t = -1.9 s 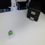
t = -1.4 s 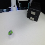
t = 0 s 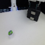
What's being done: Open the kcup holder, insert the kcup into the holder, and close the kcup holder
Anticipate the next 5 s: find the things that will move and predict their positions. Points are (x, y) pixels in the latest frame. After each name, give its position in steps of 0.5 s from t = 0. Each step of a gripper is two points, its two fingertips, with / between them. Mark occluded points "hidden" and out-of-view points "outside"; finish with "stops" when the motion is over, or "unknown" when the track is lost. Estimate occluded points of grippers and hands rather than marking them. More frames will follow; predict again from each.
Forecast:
black k-cup holder drawer with silver handle: (34, 12) (34, 12) (34, 12) (34, 12) (34, 12) (34, 12) (34, 13) (33, 14) (33, 16) (32, 17) (32, 17)
robot gripper: (30, 7)/(36, 9) (31, 9)/(37, 11) (30, 12)/(36, 14) (30, 13)/(36, 15) (31, 13)/(35, 15) (31, 14)/(35, 15) (30, 16)/(35, 17) (30, 18)/(35, 19) (29, 20)/(34, 22) (28, 22)/(34, 25) (26, 23)/(33, 27)

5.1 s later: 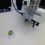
white k-cup with green lid: (11, 34) (11, 34) (11, 34) (11, 34) hidden hidden hidden (11, 34) (11, 34) (12, 32) (17, 23)
robot gripper: (26, 23)/(33, 27) (22, 24)/(28, 30) (17, 25)/(21, 33) (13, 27)/(14, 36) (11, 30)/(11, 39) (11, 31)/(11, 40) (10, 31)/(10, 39) (10, 32)/(10, 37) (10, 32)/(10, 36) (12, 28)/(12, 33) (16, 20)/(18, 25)

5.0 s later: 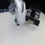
white k-cup with green lid: (17, 23) (23, 17) (28, 12) (32, 10) (34, 10) (34, 11) (34, 12) (34, 13) (34, 13) (34, 12) (34, 12)
robot gripper: (16, 20)/(18, 25) (22, 14)/(25, 18) (27, 10)/(31, 12) (31, 8)/(35, 10) (32, 8)/(36, 9) (32, 9)/(36, 10) (32, 10)/(36, 12) (32, 11)/(36, 12) (32, 11)/(36, 12) (33, 10)/(36, 11) (32, 10)/(36, 12)

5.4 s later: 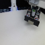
white k-cup with green lid: (34, 13) (34, 12) (34, 12) (33, 13) (33, 15) (33, 15) (33, 15) (33, 15) (33, 15) hidden hidden
black k-cup holder drawer with silver handle: (32, 18) (32, 17) (32, 17) (32, 17) (33, 17) (32, 17) (32, 17) (32, 17) (32, 17) (33, 17) (33, 16)
robot gripper: (32, 11)/(36, 12) (32, 11)/(36, 12) (32, 10)/(36, 12) (31, 12)/(35, 13) (31, 13)/(35, 14) (31, 12)/(38, 14) (30, 11)/(38, 13) (29, 14)/(38, 17) (29, 19)/(37, 23) (28, 23)/(37, 25) (29, 22)/(37, 23)

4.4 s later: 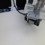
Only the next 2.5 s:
black k-cup holder drawer with silver handle: (32, 17) (33, 16) (33, 15) (33, 14) (34, 13) (34, 12)
robot gripper: (28, 23)/(37, 25) (29, 22)/(36, 24) (31, 21)/(38, 21) (34, 19)/(40, 19) (35, 17)/(41, 17) (37, 15)/(42, 15)

